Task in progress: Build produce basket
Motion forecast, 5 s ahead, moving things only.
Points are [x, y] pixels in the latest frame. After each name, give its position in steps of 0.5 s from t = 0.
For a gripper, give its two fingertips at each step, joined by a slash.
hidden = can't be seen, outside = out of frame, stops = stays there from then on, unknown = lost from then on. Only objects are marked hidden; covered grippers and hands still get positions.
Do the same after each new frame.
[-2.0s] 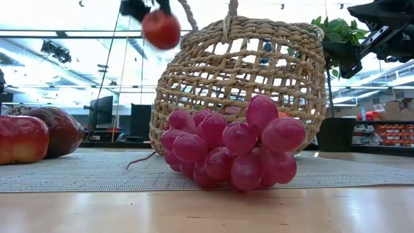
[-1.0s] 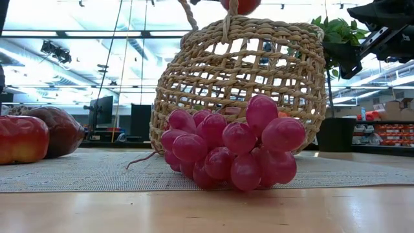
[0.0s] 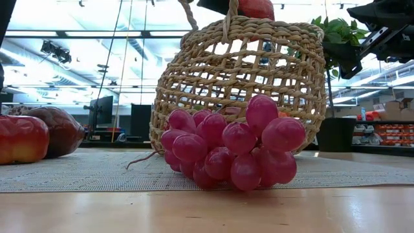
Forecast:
red tomato: [254, 17] [256, 15] [260, 34] [264, 63] [252, 87] hidden hidden hidden hidden hidden hidden
robot's left gripper: [255, 0]/[245, 10] outside/[240, 14] [261, 11]/[253, 21] [271, 43]/[256, 65] [256, 65]/[242, 86] [258, 26]/[253, 52] outside outside outside [19, 39]/[22, 35] [1, 98]/[8, 105]

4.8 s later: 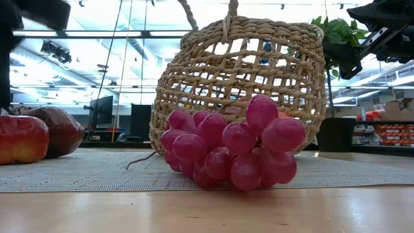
red-yellow apple: [18, 139] [18, 139] [18, 137] [46, 91] [89, 24] hidden hidden hidden hidden hidden hidden
robot's left gripper: outside/[3, 91] outside/[7, 130] [4, 139]/[12, 148] [18, 116]/[17, 117] outside outside outside outside outside outside outside

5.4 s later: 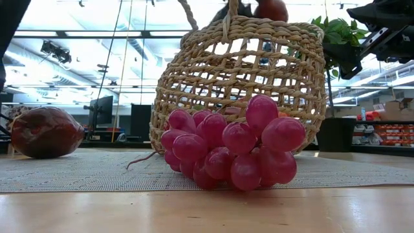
red-yellow apple: [270, 15] [256, 52] hidden hidden hidden hidden hidden hidden hidden hidden hidden
dark maroon fruit: [48, 133] [48, 133] [48, 133] [48, 133] [48, 133] [48, 133] [48, 133] [48, 133] [33, 132] [18, 131] [51, 110]
robot's left gripper: [275, 5]/[265, 24] [263, 48]/[252, 63] [247, 59]/[238, 75] outside/[242, 10] outside outside [95, 84]/[102, 80] [67, 114]/[80, 114] [45, 138]/[62, 136] [46, 138]/[57, 137] [76, 126]/[86, 123]

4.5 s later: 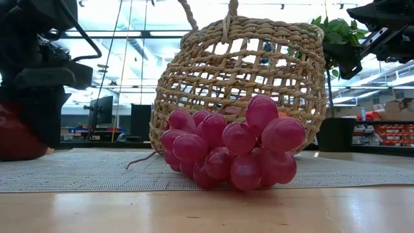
dark maroon fruit: [18, 131] [51, 110] [127, 40] [165, 16] [190, 6] [208, 0] hidden [223, 1] [239, 3] [266, 10] [252, 54]
robot's left gripper: [46, 138]/[57, 137] [76, 126]/[86, 123] [151, 52]/[162, 42] outside outside outside outside outside outside outside [268, 46]/[281, 43]

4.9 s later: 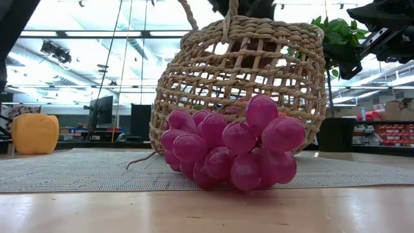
dark maroon fruit: [254, 49] [245, 72] [235, 94] [230, 107] stops
robot's left gripper: [272, 40]/[286, 35] [261, 62]/[272, 61] [254, 25]/[266, 31] [201, 8]/[210, 6] [131, 42]/[141, 39] [77, 91]/[81, 95] [49, 96]/[38, 110] [55, 94]/[15, 102] [59, 109]/[8, 113] [58, 121]/[7, 125] [49, 125]/[7, 129]

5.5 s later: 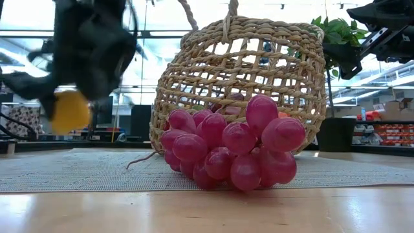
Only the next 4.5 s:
yellow bell pepper: [69, 112] [137, 39] hidden hidden hidden hidden hidden hidden hidden [265, 58]
robot's left gripper: [74, 105]/[45, 112] [135, 34]/[135, 45] outside outside outside outside outside outside [258, 29]/outside [256, 64]/[280, 45]

